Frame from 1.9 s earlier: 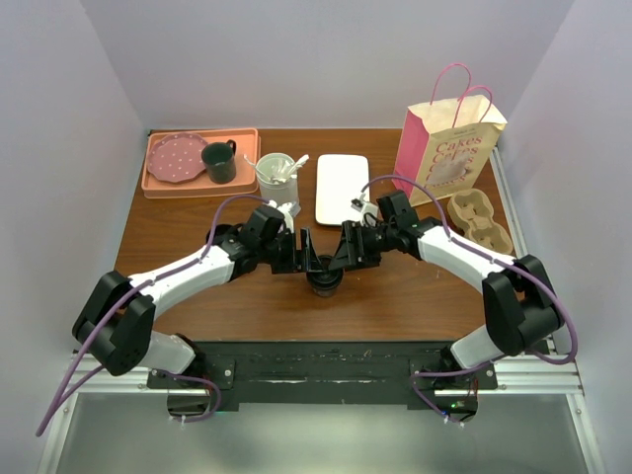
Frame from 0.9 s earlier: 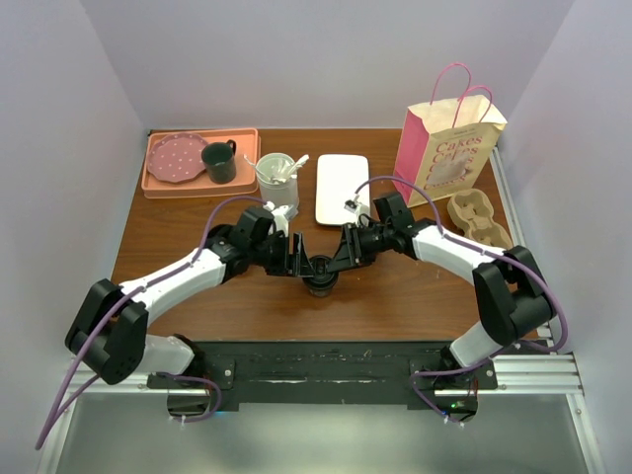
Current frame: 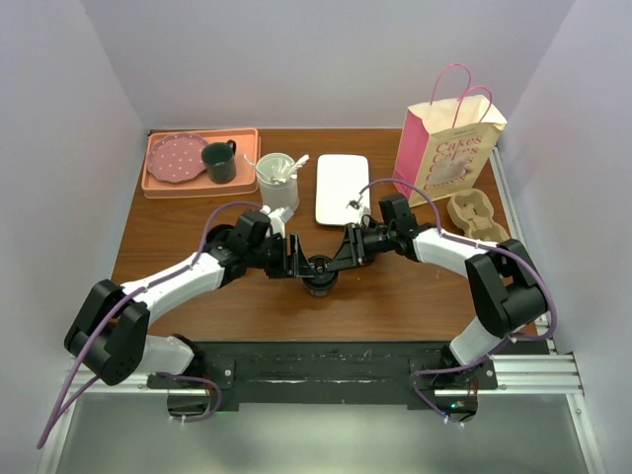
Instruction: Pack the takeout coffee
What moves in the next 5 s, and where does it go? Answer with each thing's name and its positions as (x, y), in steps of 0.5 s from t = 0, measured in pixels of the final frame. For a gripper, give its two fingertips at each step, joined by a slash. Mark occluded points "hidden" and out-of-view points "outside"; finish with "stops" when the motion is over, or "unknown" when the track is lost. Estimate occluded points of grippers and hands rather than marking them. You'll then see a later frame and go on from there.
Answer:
black lidded coffee cup: (320, 276) (319, 273) (319, 273) (320, 275) (328, 280) (335, 283) (336, 282) (337, 281) (339, 280) stops
robot's left gripper: (298, 275)/(312, 275) (290, 264)/(311, 264) (297, 254)/(316, 258) (305, 262)/(321, 266) (307, 260)/(324, 266) (303, 260)/(323, 265) (295, 294)/(311, 294) (303, 288)/(319, 288) (304, 273)/(321, 274) (308, 245)/(329, 247) (314, 277)/(334, 280)
robot's right gripper: (329, 271)/(334, 271) (324, 259)/(338, 261) (333, 248)/(342, 248) (340, 255)/(346, 255) (338, 255)/(344, 255) (343, 253)/(350, 252) (351, 258)/(357, 257) (359, 254)/(365, 253) (364, 261)/(371, 260) (367, 264)/(375, 263) (359, 265)/(366, 265)

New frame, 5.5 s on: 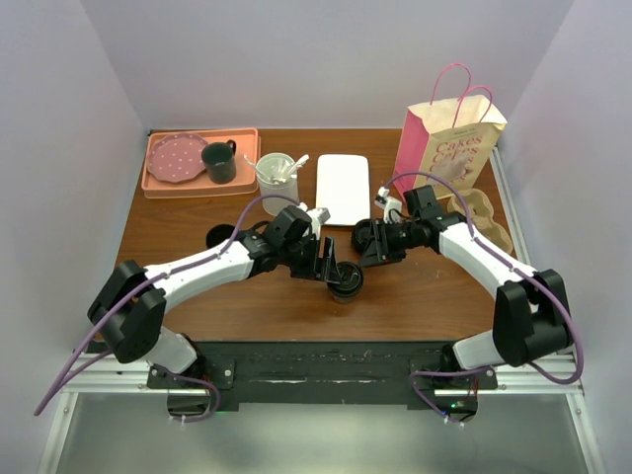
robot's left gripper: (320, 278)/(339, 280) (324, 281)/(340, 283) (325, 283)/(340, 285) (324, 283)/(339, 284) (324, 282)/(339, 283) (325, 280)/(340, 282) (326, 281)/(340, 282) (321, 279)/(339, 280) (310, 273)/(330, 275) (306, 267)/(323, 269) (276, 248)/(306, 255)
robot's right gripper: (359, 265)/(365, 265) (355, 267)/(358, 267) (355, 270)/(358, 271) (355, 270)/(358, 271) (359, 264)/(364, 265) (363, 272)/(368, 273) (362, 274)/(363, 274) (360, 256)/(368, 258) (358, 257)/(372, 259) (359, 266)/(375, 267) (335, 260)/(367, 248)

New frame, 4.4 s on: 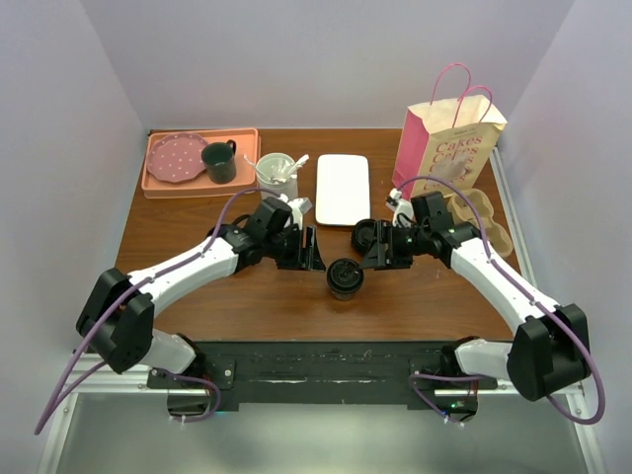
black lidded coffee cup: (345, 278) (345, 278) (345, 278) (345, 278) (345, 278) (376, 271) (426, 271) (444, 269) stops
robot's left gripper: (307, 268)/(324, 269) (282, 250)/(311, 256) (248, 253)/(281, 260) (245, 255)/(278, 263) (245, 255)/(278, 263) (245, 255)/(278, 263) (248, 254)/(281, 264) (248, 253)/(281, 262) (251, 244)/(284, 252) (261, 244)/(292, 251) (256, 248)/(286, 254)
robot's right gripper: (360, 267)/(374, 268) (338, 257)/(369, 246) (327, 273)/(358, 259) (329, 274)/(359, 261) (331, 275)/(358, 263) (364, 266)/(393, 260) (424, 255)/(453, 261) (429, 252)/(464, 262) (427, 208)/(464, 216) (408, 125)/(437, 123) (413, 127)/(421, 126)

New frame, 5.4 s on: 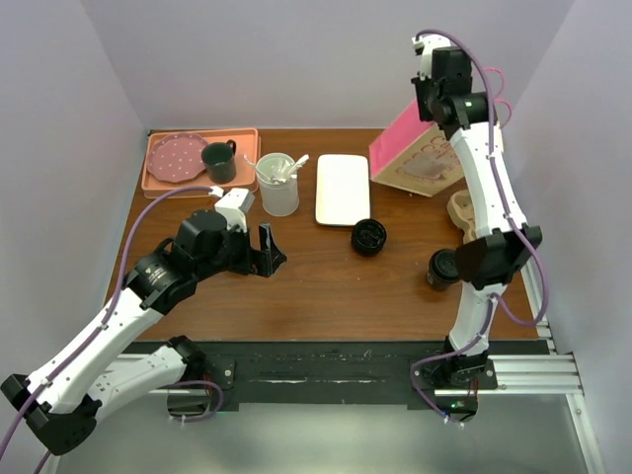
pink and cream paper bag: (431, 146) (444, 127) (396, 227) (398, 257) (394, 267) (386, 274) (382, 277) (382, 277) (383, 277) (381, 278) (361, 268)
robot's left gripper: (253, 250)/(284, 257) (246, 244)/(278, 251) (227, 244)/(263, 248) (219, 247)/(257, 245) (219, 249)/(257, 245) (230, 247)/(267, 243) (272, 244)/(302, 247) (333, 200)/(363, 212) (354, 207)/(380, 224) (364, 222)/(376, 233) (348, 219)/(348, 219)
robot's right gripper: (429, 105)/(429, 105) (468, 96)/(468, 96) (430, 196)/(430, 196) (413, 238)/(413, 238) (405, 251)/(405, 251) (389, 245)/(394, 243) (387, 254)/(395, 249) (388, 261)/(394, 256) (387, 259)/(394, 254) (388, 255)/(396, 251) (406, 185)/(418, 182)

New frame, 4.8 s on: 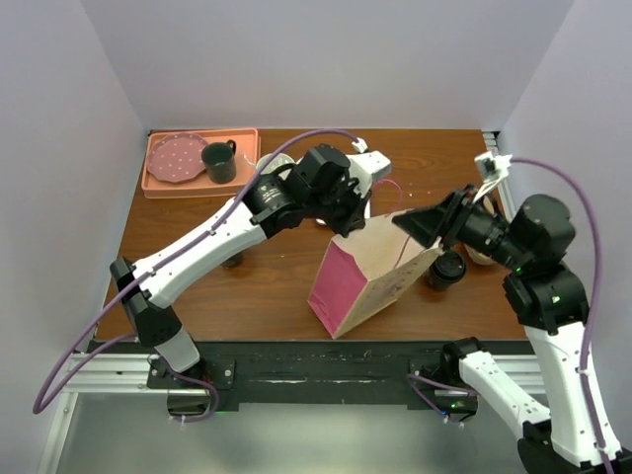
pink and cream paper bag: (370, 273) (342, 257) (338, 254) (327, 251) (325, 250) stops
robot's left gripper: (363, 224)/(363, 224) (323, 225)/(323, 225) (322, 224)/(324, 227) (304, 217)/(326, 240) (259, 196)/(296, 216) (244, 205)/(283, 222) (244, 207)/(283, 224) (245, 210)/(284, 226) stops
robot's right gripper: (394, 215)/(406, 210) (420, 169)/(434, 170) (418, 200)/(438, 207) (441, 196)/(469, 205) (472, 206)/(495, 208) (468, 219)/(486, 220) (472, 214)/(489, 213) (474, 218)/(490, 216) (471, 220)/(487, 219) (475, 221)/(486, 220) (481, 213)/(492, 212)

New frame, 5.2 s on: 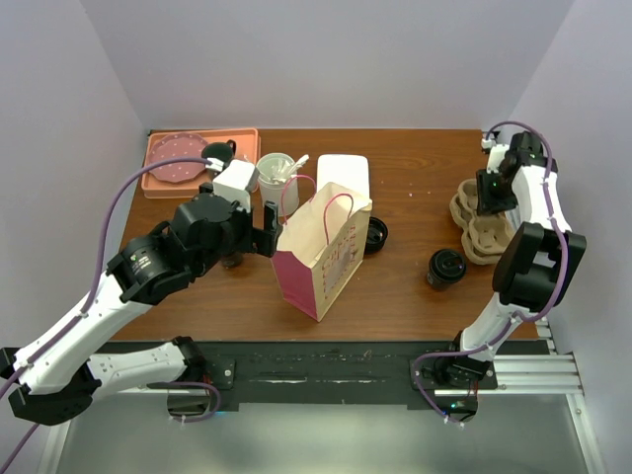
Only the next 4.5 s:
cardboard cup carrier: (485, 217) (482, 222) (481, 224) (480, 226) (479, 226) (488, 210) (484, 216) (485, 214) (466, 174) (422, 141)
robot's right gripper: (480, 213)/(491, 212) (476, 218)/(488, 218) (479, 216)/(490, 215) (476, 217)/(492, 217) (475, 223)/(486, 223) (483, 207)/(494, 207) (480, 214)/(491, 214) (481, 213)/(491, 212) (472, 178)/(484, 178) (411, 138)/(422, 139)

